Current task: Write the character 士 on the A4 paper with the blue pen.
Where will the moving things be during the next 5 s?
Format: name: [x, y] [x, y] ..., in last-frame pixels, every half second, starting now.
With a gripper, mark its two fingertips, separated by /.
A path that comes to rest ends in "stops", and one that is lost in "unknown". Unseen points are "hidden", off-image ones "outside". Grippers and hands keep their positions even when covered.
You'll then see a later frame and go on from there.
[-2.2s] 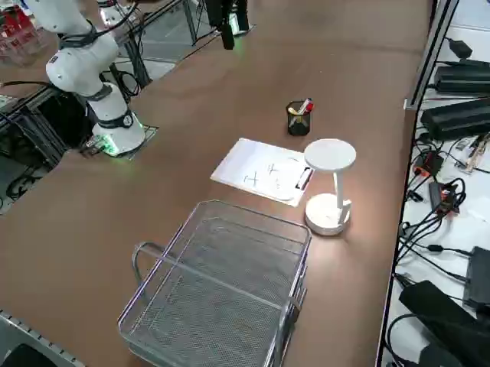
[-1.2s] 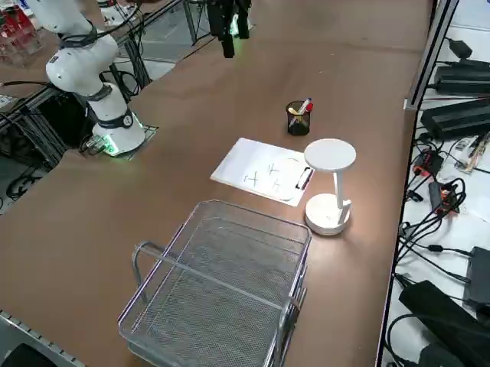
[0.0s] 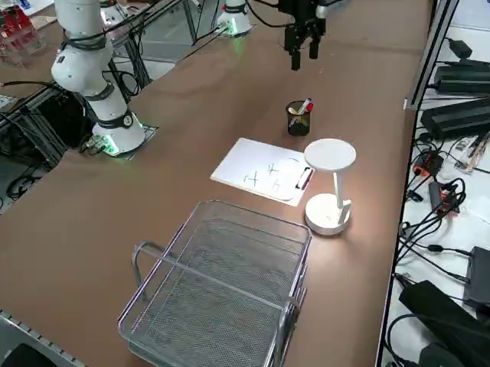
gripper: [295, 70]/[313, 59] [305, 78]/[323, 71] [301, 85]/[320, 80] [300, 89]/[319, 85] [302, 92]/[322, 88] [302, 98]/[320, 94] [301, 101]/[317, 98] [302, 104]/[315, 102] stops

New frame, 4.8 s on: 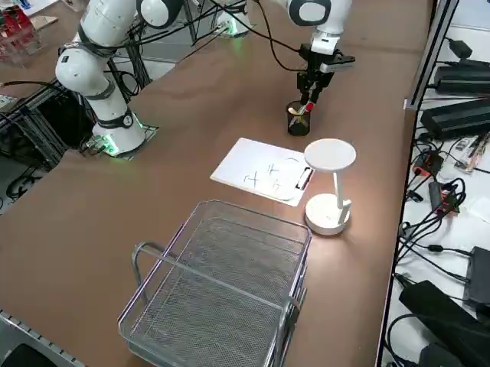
white pen with blue ink: [300, 112] [300, 109] [299, 107] [302, 93] [301, 77] [282, 90] [263, 103] [259, 119] [253, 133] [244, 143] [236, 148]
gripper: [304, 104]/[312, 103] [306, 103]/[310, 102] [305, 102]/[309, 101] [306, 84]/[310, 83] [309, 53]/[312, 51] [285, 64]/[288, 62] [266, 88]/[268, 86] [258, 109]/[259, 106] [254, 119]/[256, 117] [245, 130]/[246, 127] [237, 135]/[238, 132]

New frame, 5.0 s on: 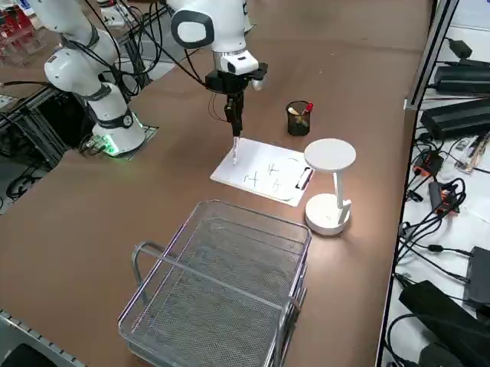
white pen with blue ink: [236, 148] [232, 152] [229, 155] [229, 157] [228, 159] [228, 160] [229, 160] [230, 159] [232, 156] [234, 153] [236, 150]
gripper: [237, 135]/[238, 132] [232, 139]/[234, 137] [232, 142]/[233, 139] [230, 145]/[232, 142] [230, 147]/[231, 144] [230, 147]/[232, 144] [231, 147]/[232, 144] [231, 147]/[233, 144] [233, 144]/[235, 141] [236, 139]/[238, 136] [237, 137]/[239, 134]

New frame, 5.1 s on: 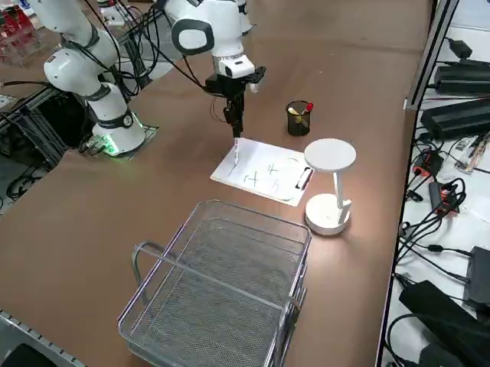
white pen with blue ink: [237, 149] [234, 155] [230, 161] [231, 163] [232, 164] [232, 164] [233, 163] [234, 163] [237, 159] [240, 156] [243, 153]
gripper: [238, 136]/[239, 134] [235, 141]/[237, 139] [232, 147]/[234, 145] [233, 150]/[234, 147] [233, 150]/[234, 148] [233, 151]/[234, 148] [234, 151]/[236, 148] [236, 148]/[237, 146] [238, 145]/[240, 143] [241, 143]/[242, 141] [245, 139]/[246, 136]

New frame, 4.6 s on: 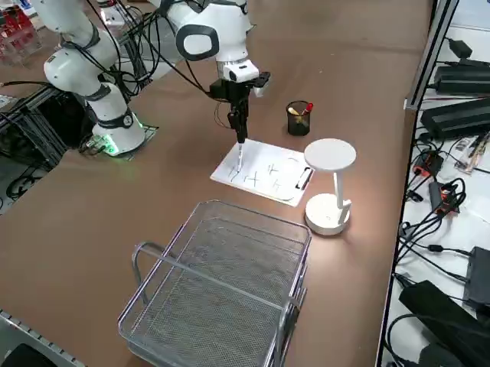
gripper: [242, 142]/[244, 139] [245, 138]/[247, 135] [247, 135]/[248, 133] [246, 135]/[248, 132] [246, 133]/[247, 130] [245, 133]/[246, 130] [242, 136]/[244, 134] [245, 136]/[246, 133] [249, 140]/[250, 138] stops

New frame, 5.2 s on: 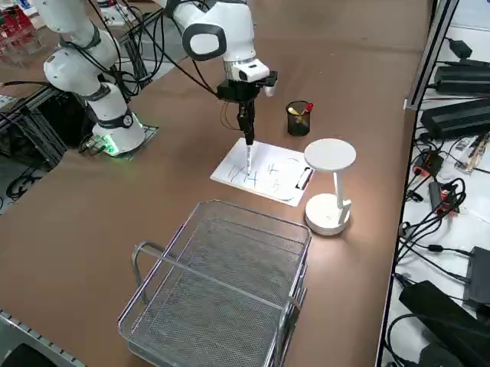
white pen with blue ink: [249, 157] [248, 157] [248, 158] [247, 158] [246, 158] [245, 158] [243, 158] [242, 158] [241, 158] [240, 158] [236, 158]
gripper: [250, 144]/[251, 141] [250, 144]/[251, 141] [249, 145]/[250, 142] [248, 145]/[249, 142] [246, 145]/[247, 142] [242, 145]/[243, 142] [238, 145]/[240, 143] [236, 146]/[238, 143] [234, 146]/[235, 144] [232, 146]/[234, 143] [229, 145]/[231, 143]

